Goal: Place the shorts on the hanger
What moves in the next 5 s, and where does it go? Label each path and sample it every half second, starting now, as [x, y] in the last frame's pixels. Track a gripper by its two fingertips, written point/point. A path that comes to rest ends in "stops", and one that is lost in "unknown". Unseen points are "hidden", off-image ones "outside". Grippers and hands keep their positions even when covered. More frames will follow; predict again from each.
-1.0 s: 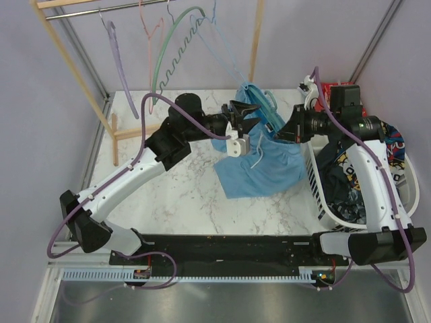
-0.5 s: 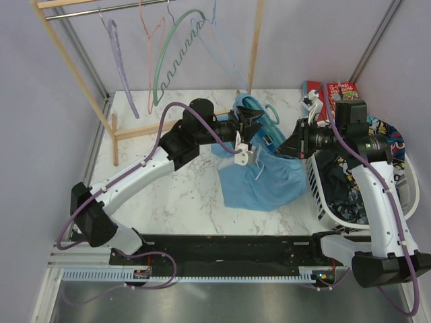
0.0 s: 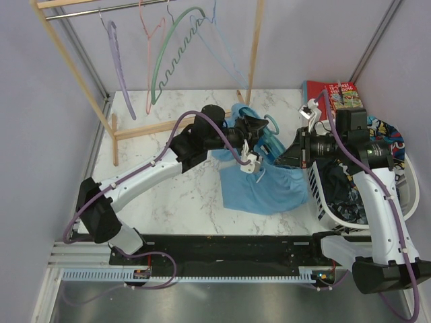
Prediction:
light blue shorts: [261, 166] [263, 172] [264, 173] [266, 173] [268, 171] [270, 156] [262, 121] [250, 84] [243, 74] [240, 69] [238, 69]
teal hanger: [269, 136] [269, 144] [271, 144] [275, 139] [278, 135] [277, 115] [267, 67] [250, 31] [245, 18] [243, 12] [241, 12]
robot's left gripper: [269, 123]/[267, 129] [266, 128]/[266, 128] [264, 129]/[264, 129] [268, 122]/[268, 122] [270, 114]/[268, 127] [248, 94]/[254, 126] [213, 112]/[224, 146] [197, 120]/[210, 153] [197, 125]/[210, 158] [196, 126]/[208, 158] [193, 127]/[206, 159]
robot's right gripper: [275, 161]/[275, 161] [272, 168]/[282, 161] [290, 178]/[309, 163] [287, 175]/[299, 165] [293, 173]/[295, 171] [295, 155]/[297, 154] [280, 101]/[282, 100] [253, 62]/[256, 62] [249, 47]/[251, 47] [245, 47]/[247, 47] [240, 51]/[242, 51]

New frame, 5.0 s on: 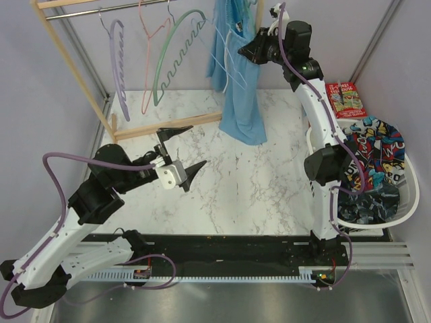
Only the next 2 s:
light blue shorts: [238, 69] [242, 70] [245, 74] stops
teal hanger: [241, 12] [239, 18] [241, 23] stops
robot's left gripper: [193, 127]/[206, 159] [184, 124]/[200, 154] [168, 122]/[187, 149] [143, 127]/[167, 142] [140, 162]/[162, 170]
robot's right gripper: [240, 51]/[242, 51] [242, 44]/[256, 43] [254, 40]/[275, 35] [296, 53]/[324, 46] [283, 144]/[303, 131]

